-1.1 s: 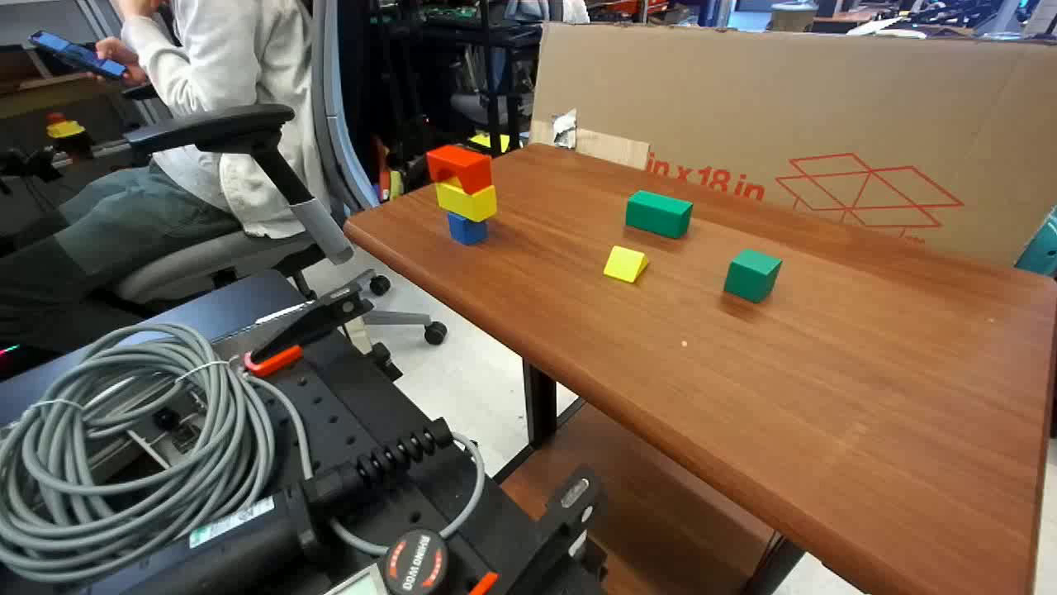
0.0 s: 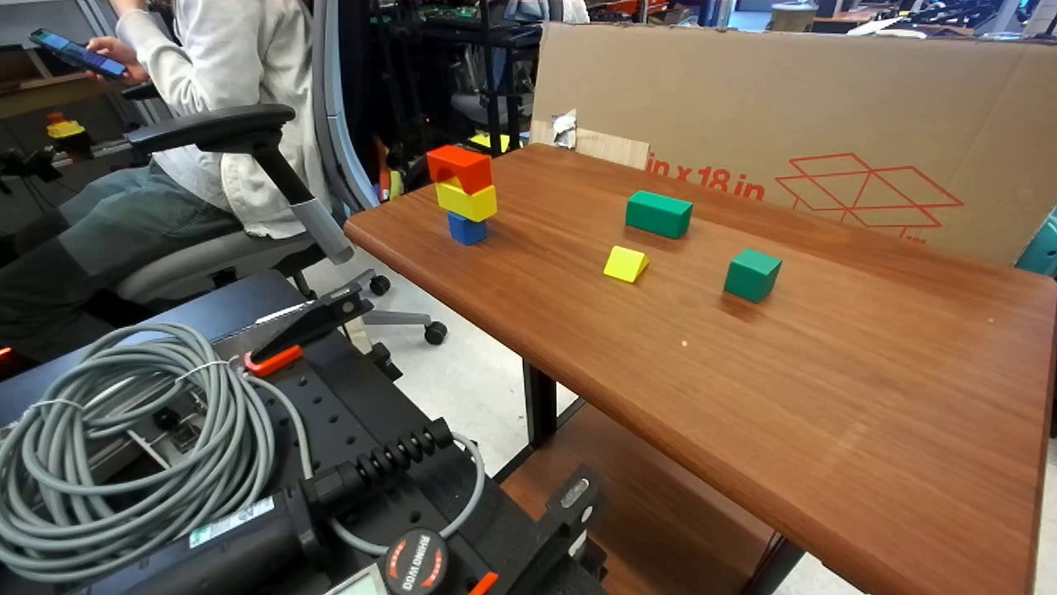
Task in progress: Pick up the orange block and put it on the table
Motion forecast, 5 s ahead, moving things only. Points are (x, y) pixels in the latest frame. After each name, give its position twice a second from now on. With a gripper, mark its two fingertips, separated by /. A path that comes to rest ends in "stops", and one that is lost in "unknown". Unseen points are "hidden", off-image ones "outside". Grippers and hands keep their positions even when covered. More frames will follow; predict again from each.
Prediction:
orange arch block: (459, 167) (459, 167) (459, 167) (459, 167) (459, 167) (460, 166) (465, 160) (510, 137) (585, 170) (590, 186) (584, 199)
black robot gripper: outside (296, 48)/(357, 68) (348, 106)/(410, 127) (396, 129)/(461, 147) (411, 136)/(477, 156) (423, 144)/(486, 164) (439, 144)/(486, 165) (485, 122)/(532, 142) (560, 154)/(610, 177) (563, 167)/(619, 190) (556, 177)/(618, 199)

